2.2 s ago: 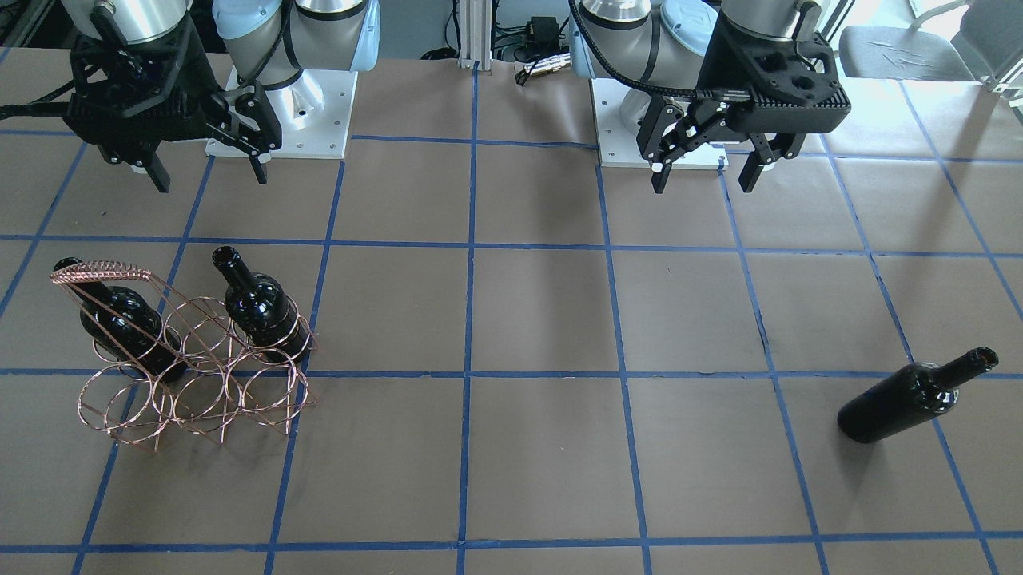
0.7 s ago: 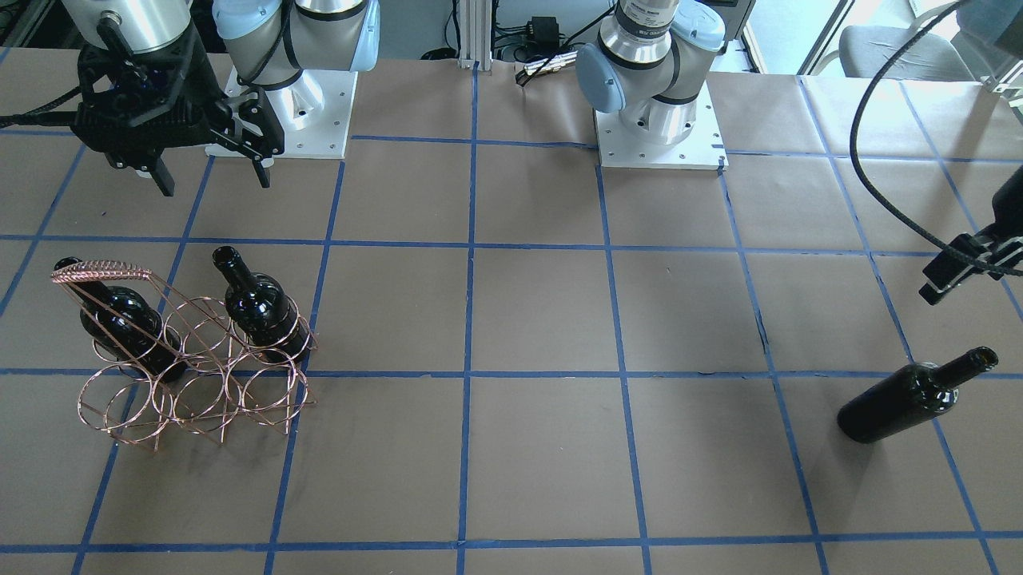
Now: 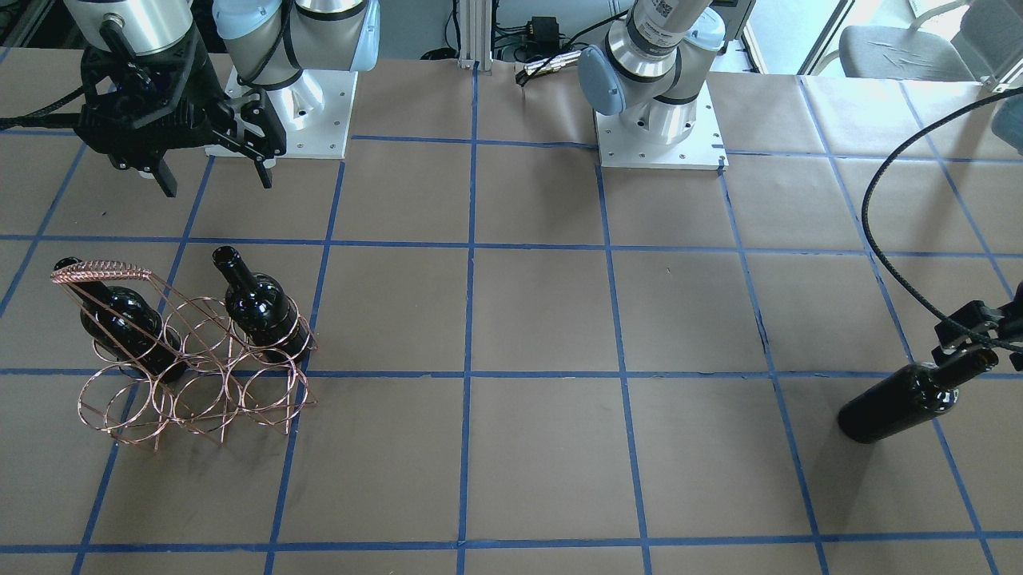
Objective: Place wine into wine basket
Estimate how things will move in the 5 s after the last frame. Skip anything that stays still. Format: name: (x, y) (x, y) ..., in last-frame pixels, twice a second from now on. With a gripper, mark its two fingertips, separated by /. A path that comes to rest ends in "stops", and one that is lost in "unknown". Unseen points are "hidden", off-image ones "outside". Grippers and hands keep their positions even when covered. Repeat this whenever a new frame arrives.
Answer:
dark wine bottle: (908, 398) (908, 398) (908, 398) (909, 396) (912, 392) (846, 365) (766, 333) (683, 297) (600, 261) (548, 237) (548, 236)
robot's left gripper: (1008, 351)/(934, 346) (997, 362)/(933, 356) (988, 363)/(933, 359) (965, 364)/(941, 362) (971, 359)/(947, 357) (934, 328)/(910, 328) (825, 287)/(802, 291) (676, 244)/(653, 251) (587, 188)/(565, 194) (574, 170)/(553, 176) (568, 170)/(547, 176)

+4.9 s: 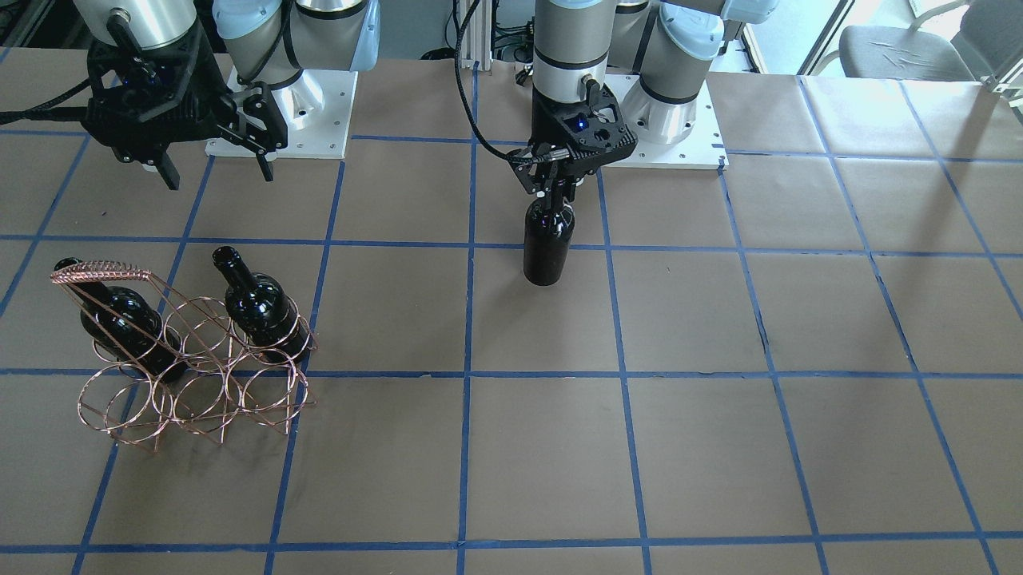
dark wine bottle: (548, 235) (546, 240) (544, 245) (543, 250) (550, 254) stops
robot's left gripper: (571, 169)/(550, 176) (561, 171)/(541, 178) (562, 177)/(541, 184) (564, 182)/(544, 189) (574, 188)/(553, 196) (587, 181)/(544, 198) (649, 166)/(579, 188) (732, 161)/(654, 171) (748, 134)/(672, 139) (820, 132)/(744, 142) (870, 125)/(794, 142)
robot's right gripper: (260, 152)/(174, 159) (260, 150)/(174, 156) (259, 148)/(172, 155) (259, 148)/(172, 154) (260, 149)/(173, 155) (260, 148)/(173, 154) (266, 149)/(180, 150) (361, 158)/(281, 155) (480, 186)/(407, 180) (560, 198)/(492, 191) (579, 200)/(514, 192)

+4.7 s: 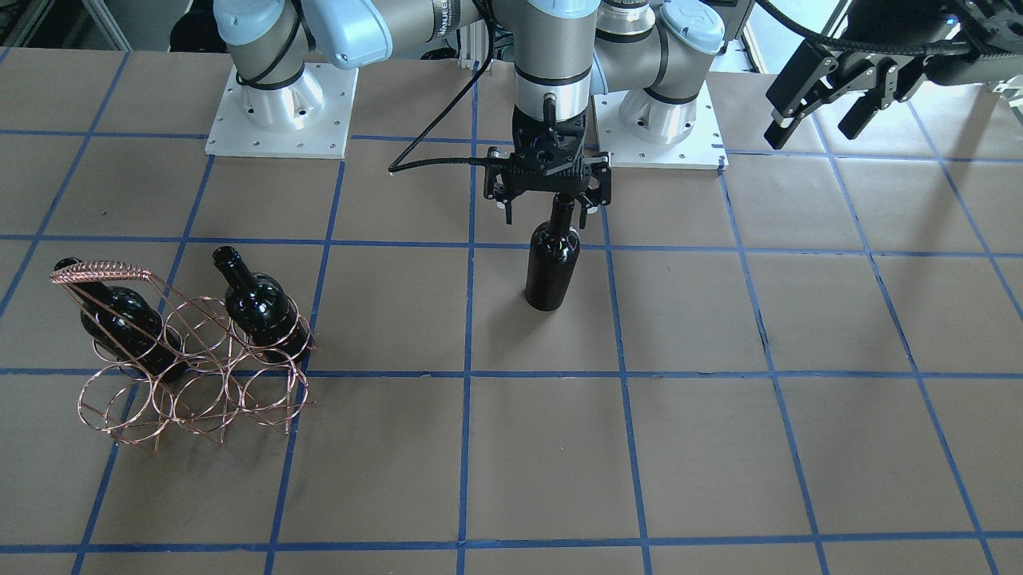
dark wine bottle: (551, 259) (551, 259) (551, 257) (548, 253) (545, 249) (458, 219) (305, 189) (188, 205) (153, 253) (159, 280) (163, 295)
robot's left gripper: (849, 128)/(774, 141) (875, 124)/(799, 142) (886, 129)/(809, 146) (886, 130)/(808, 148) (878, 130)/(801, 148) (841, 131)/(766, 149) (726, 132)/(651, 150) (730, 158)/(650, 162) (736, 175)/(653, 173) (738, 187)/(654, 188) (737, 180)/(651, 180)
robot's right gripper: (572, 199)/(506, 192) (585, 199)/(521, 192) (585, 197)/(524, 191) (571, 194)/(536, 191) (569, 189)/(547, 188) (481, 155)/(456, 153) (293, 105)/(264, 106) (157, 117)/(125, 119) (125, 173)/(92, 176) (128, 210)/(96, 216) (137, 226)/(107, 233)

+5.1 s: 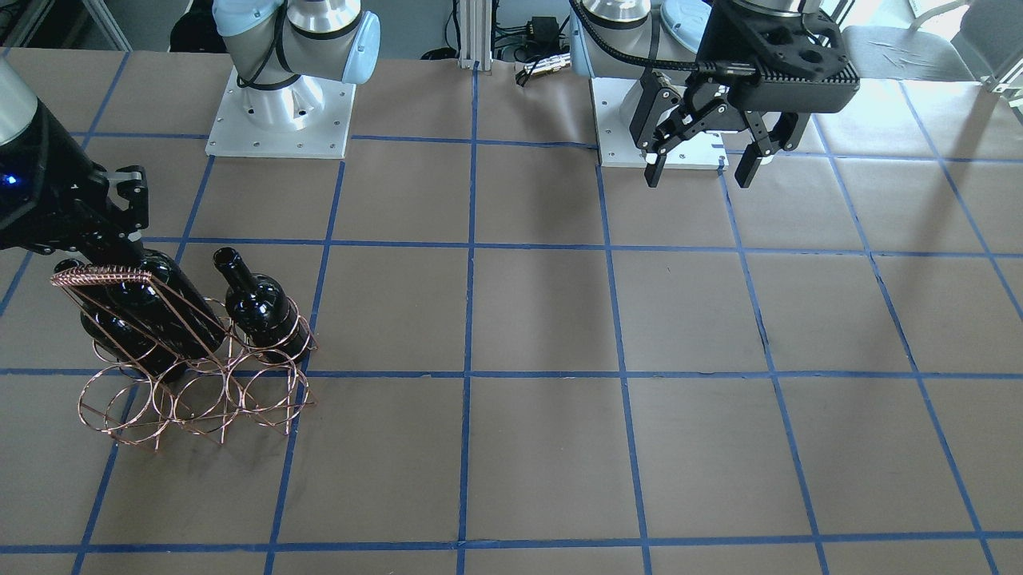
dark wine bottle: (165, 297) (162, 291) (162, 289) (169, 295) (176, 304) (184, 315) stops
robot's right gripper: (138, 228)/(108, 236) (131, 219)/(101, 226) (135, 215)/(104, 221) (140, 219)/(111, 227) (157, 235)/(130, 244) (172, 255)/(146, 262) (171, 259)/(143, 266) (148, 181)/(53, 191) (233, 128)/(133, 129) (261, 128)/(166, 127) (260, 130)/(166, 128)

